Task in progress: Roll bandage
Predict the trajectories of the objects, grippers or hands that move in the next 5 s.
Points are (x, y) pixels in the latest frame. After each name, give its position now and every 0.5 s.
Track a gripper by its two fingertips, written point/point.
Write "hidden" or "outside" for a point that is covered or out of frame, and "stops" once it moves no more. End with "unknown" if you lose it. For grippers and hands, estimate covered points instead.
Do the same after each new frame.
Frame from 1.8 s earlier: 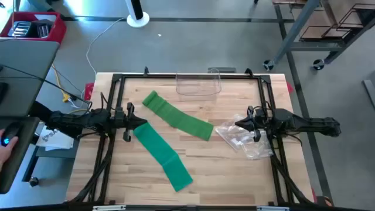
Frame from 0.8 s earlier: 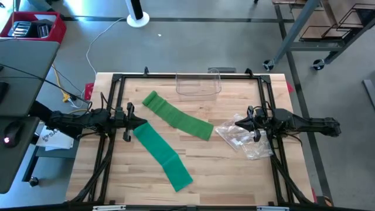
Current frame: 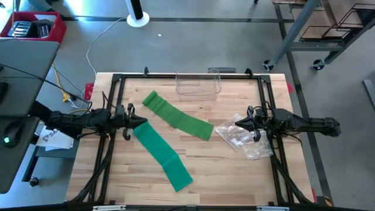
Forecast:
teal elastic band: (163, 155) (163, 155) (163, 155) (163, 155) (164, 154) (165, 153) (166, 152) (166, 152) (167, 151) (167, 150) (170, 149)
robot's left gripper: (148, 120)/(148, 120) (154, 123)/(154, 123) (136, 131)/(139, 133) (129, 138)/(133, 141) (130, 134)/(133, 136) (136, 124)/(139, 127) (135, 122)/(138, 124) (138, 120)/(143, 124) (144, 116)/(146, 119) (147, 115)/(147, 115) (151, 107)/(151, 107)

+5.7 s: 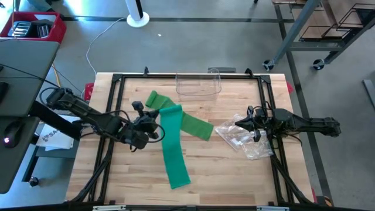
robot's left gripper: (160, 110)/(160, 110) (162, 117)/(162, 117) (164, 121)/(164, 121) (165, 124)/(165, 124) (166, 127)/(166, 127) (166, 127)/(166, 127) (168, 127)/(168, 127) (167, 126)/(168, 128) (161, 122)/(162, 127) (160, 123)/(160, 129) (173, 120)/(174, 131)
robot's right gripper: (235, 124)/(235, 123) (235, 123)/(235, 123) (234, 113)/(234, 113) (211, 122)/(211, 120) (189, 128)/(189, 120) (186, 128)/(186, 122) (184, 129)/(184, 124) (184, 127)/(184, 126) (187, 126)/(187, 126) (188, 120)/(188, 120) (187, 122)/(187, 122)

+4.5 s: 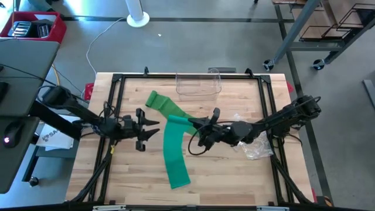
teal elastic band: (175, 148) (175, 149) (176, 149) (178, 150) (181, 151) (183, 154) (183, 160) (183, 158) (184, 159) (184, 155) (184, 147)
robot's left gripper: (160, 123)/(160, 129) (173, 120)/(174, 131) (180, 126)/(180, 127) (184, 134)/(184, 134) (183, 136)/(183, 139) (174, 132)/(173, 139) (174, 131)/(173, 139) (175, 132)/(174, 141) (180, 132)/(180, 141) (180, 135)/(180, 137) (171, 119)/(171, 120)
robot's right gripper: (188, 120)/(188, 120) (187, 122)/(187, 122) (190, 121)/(190, 121) (197, 120)/(197, 120) (196, 123)/(196, 123) (196, 131)/(196, 131) (196, 139)/(196, 139) (195, 135)/(195, 135) (193, 135)/(193, 135) (193, 133)/(193, 132) (200, 134)/(199, 125)

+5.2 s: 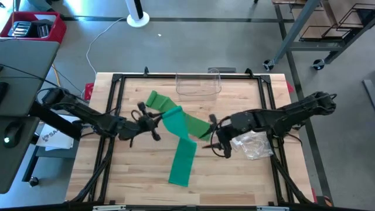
teal elastic band: (183, 143) (163, 129) (162, 126) (164, 128) (171, 138) (180, 149) (193, 138) (202, 128) (203, 131) (201, 148) (195, 166)
robot's left gripper: (165, 112)/(165, 112) (147, 91)/(147, 91) (145, 89)/(145, 89) (151, 95)/(151, 95) (154, 107)/(154, 107) (158, 119)/(158, 120) (166, 135)/(166, 135) (176, 153)/(176, 153) (189, 170)/(189, 170) (188, 181)/(188, 181) (179, 179)/(179, 179)
robot's right gripper: (202, 148)/(198, 140) (194, 147)/(191, 140) (187, 155)/(183, 149) (180, 166)/(176, 160) (189, 169)/(189, 168) (210, 171)/(210, 171) (221, 143)/(221, 142) (234, 76)/(234, 76) (214, 88)/(214, 88) (206, 103)/(206, 103) (208, 120)/(208, 115)

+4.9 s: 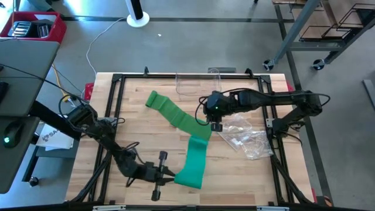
teal elastic band: (195, 164) (195, 175) (181, 152) (170, 134) (167, 133) (165, 133) (168, 134) (179, 139) (188, 141) (194, 139) (199, 138)
robot's left gripper: (181, 180)/(181, 180) (184, 178)/(184, 178) (170, 135)/(170, 135) (158, 117)/(158, 117) (151, 112)/(151, 112) (151, 114)/(151, 114) (151, 114)/(151, 114) (150, 117)/(150, 117) (150, 117)/(150, 117) (151, 120)/(151, 121) (164, 135)/(164, 135)
robot's right gripper: (206, 118)/(206, 113) (212, 142)/(211, 136) (214, 156)/(212, 150) (206, 164)/(203, 159) (182, 163)/(180, 158) (178, 160)/(175, 156) (188, 160)/(187, 160) (209, 162)/(209, 162) (234, 177)/(234, 177) (236, 168)/(236, 168) (236, 138)/(236, 138)

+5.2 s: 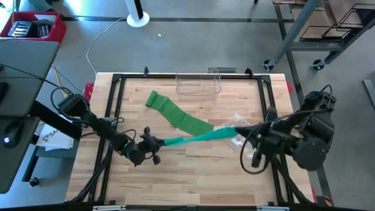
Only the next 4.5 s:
teal elastic band: (202, 137) (204, 133) (196, 150) (190, 162) (185, 165) (183, 163) (182, 160) (179, 155) (179, 151) (177, 162)
robot's left gripper: (168, 142)/(168, 142) (180, 165)/(180, 165) (180, 178)/(180, 178) (178, 179)/(178, 179) (175, 166)/(175, 166) (175, 162)/(175, 162) (174, 159)/(174, 159) (167, 151)/(167, 151) (165, 143)/(165, 143) (165, 166)/(165, 166)
robot's right gripper: (235, 127)/(235, 127) (223, 96)/(223, 96) (210, 106)/(210, 106) (198, 136)/(198, 136) (200, 149)/(199, 144) (196, 161)/(194, 154) (190, 164)/(188, 157) (189, 165)/(189, 165) (188, 161)/(188, 161) (190, 166)/(190, 166)

